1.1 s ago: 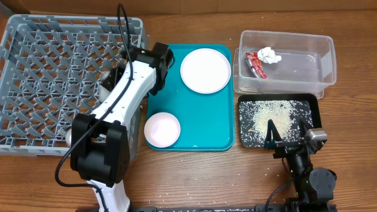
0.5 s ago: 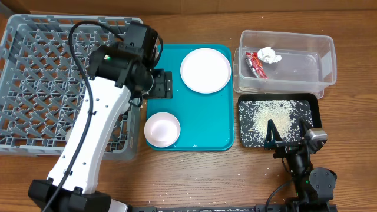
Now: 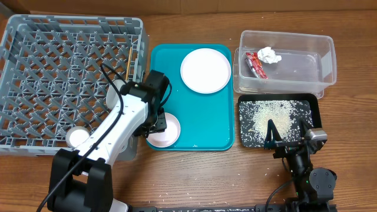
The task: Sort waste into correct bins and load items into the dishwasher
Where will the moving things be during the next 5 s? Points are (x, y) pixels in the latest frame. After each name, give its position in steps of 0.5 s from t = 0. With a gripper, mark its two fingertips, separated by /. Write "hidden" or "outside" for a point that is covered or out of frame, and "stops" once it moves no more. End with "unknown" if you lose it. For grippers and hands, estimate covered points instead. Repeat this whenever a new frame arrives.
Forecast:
small pink bowl: (163, 130) (167, 123) (144, 97) (86, 79) (95, 91) hidden (104, 95) stops
pale pink plate: (206, 71) (206, 71) (206, 71) (206, 71) (206, 71) (206, 71) (206, 72) (200, 79) (126, 62) (54, 59) (65, 77)
robot's left gripper: (143, 131)/(156, 129) (158, 133)/(161, 132) (121, 91)/(121, 91) (68, 84)/(68, 84) (74, 87)/(82, 87) (119, 79)/(141, 76) (179, 74)/(193, 70) (183, 93)/(183, 93) (88, 60)/(89, 60) (25, 58)/(25, 58) (47, 75)/(56, 77)

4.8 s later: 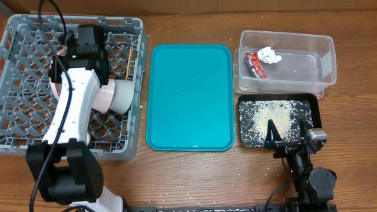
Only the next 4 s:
robot's left gripper: (50, 74)/(50, 74) (52, 60)/(91, 62) (144, 73)/(180, 85) (152, 80)/(186, 93) (107, 88)/(145, 97) (119, 118)/(151, 125) (122, 123)/(152, 129) stops

